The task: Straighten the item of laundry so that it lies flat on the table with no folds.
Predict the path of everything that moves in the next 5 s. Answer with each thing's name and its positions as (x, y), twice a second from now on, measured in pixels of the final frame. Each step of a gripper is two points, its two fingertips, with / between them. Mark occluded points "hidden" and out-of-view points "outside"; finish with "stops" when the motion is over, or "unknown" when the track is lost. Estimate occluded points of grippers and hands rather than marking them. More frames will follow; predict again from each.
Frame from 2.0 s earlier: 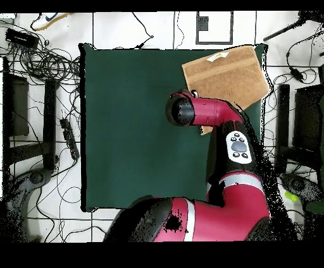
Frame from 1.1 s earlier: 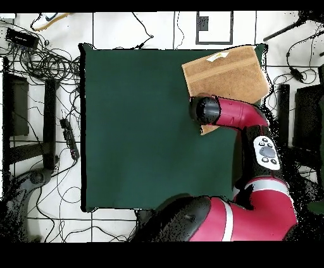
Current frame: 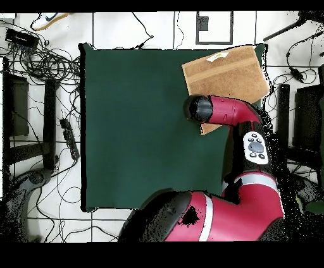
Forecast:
gripper: (198, 103)/(208, 102) (195, 112)/(205, 111) (194, 118)/(204, 117) (190, 124)/(200, 122) (187, 130)/(196, 127) (191, 132)/(200, 128) (194, 130)/(202, 126) (208, 127)/(214, 122) (213, 129)/(219, 124) (212, 127)/(220, 124) (210, 124)/(219, 121)

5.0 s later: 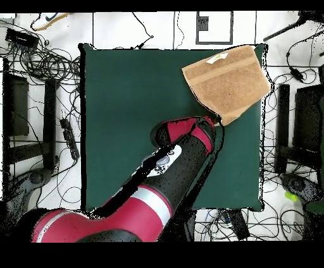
gripper: (210, 124)/(219, 121) (209, 124)/(218, 122) (207, 125)/(216, 122) (207, 131)/(215, 128) (206, 137)/(214, 135) (204, 139)/(212, 137) (204, 137)/(212, 135) (207, 131)/(214, 129) (209, 126)/(215, 123) (210, 125)/(216, 122) (212, 121)/(218, 118)

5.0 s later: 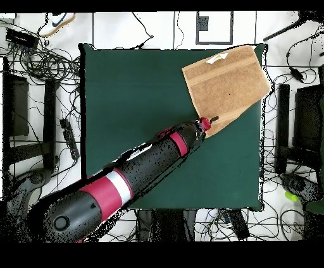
tan towel: (225, 86) (225, 86) (225, 85) (225, 84) (222, 83) (215, 86) (209, 92) (206, 95) (205, 96) (202, 100) (199, 104)
gripper: (212, 121)/(218, 118) (214, 117)/(214, 117) (215, 116)/(215, 116) (213, 115)/(213, 115) (203, 111)/(203, 111) (190, 112)/(190, 112) (184, 119)/(184, 119) (184, 120)/(184, 120) (183, 123)/(183, 123) (178, 126)/(178, 126) (172, 129)/(172, 129)

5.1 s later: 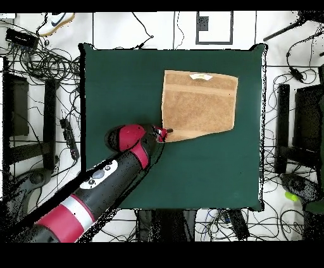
tan towel: (198, 105) (197, 106) (196, 107) (194, 108) (188, 114) (182, 120) (182, 121) (184, 120) (198, 119) (206, 119) (206, 119)
gripper: (171, 129)/(171, 129) (167, 129)/(167, 129) (167, 129)/(167, 129) (166, 129)/(166, 129) (157, 139)/(157, 139) (153, 142)/(153, 142) (147, 135)/(153, 139) (164, 126)/(171, 131) (219, 122)/(227, 128) (248, 124)/(256, 131) (243, 115)/(252, 122)

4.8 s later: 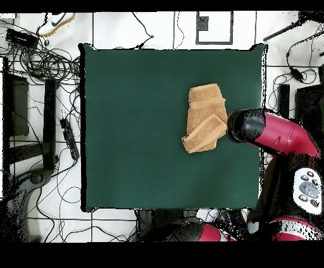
gripper: (246, 119)/(254, 126) (243, 111)/(253, 117) (253, 103)/(263, 109) (252, 98)/(262, 102) (243, 98)/(252, 101) (241, 96)/(250, 100) (242, 95)/(252, 99) (240, 96)/(251, 99) (236, 106)/(246, 108) (235, 117)/(245, 119) (235, 122)/(244, 124)

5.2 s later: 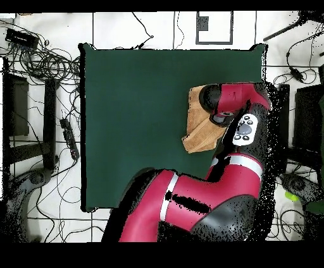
tan towel: (206, 119) (206, 119) (206, 119) (206, 119) (206, 119) (206, 119) (206, 119) (206, 119) (206, 120) (202, 123) (197, 126)
gripper: (235, 122)/(244, 124) (231, 121)/(240, 124) (236, 114)/(246, 118) (237, 115)/(247, 119) (235, 118)/(245, 121) (232, 121)/(241, 124) (228, 119)/(237, 123) (226, 118)/(235, 122) (226, 120)/(234, 123) (222, 125)/(230, 129) (217, 133)/(225, 136)

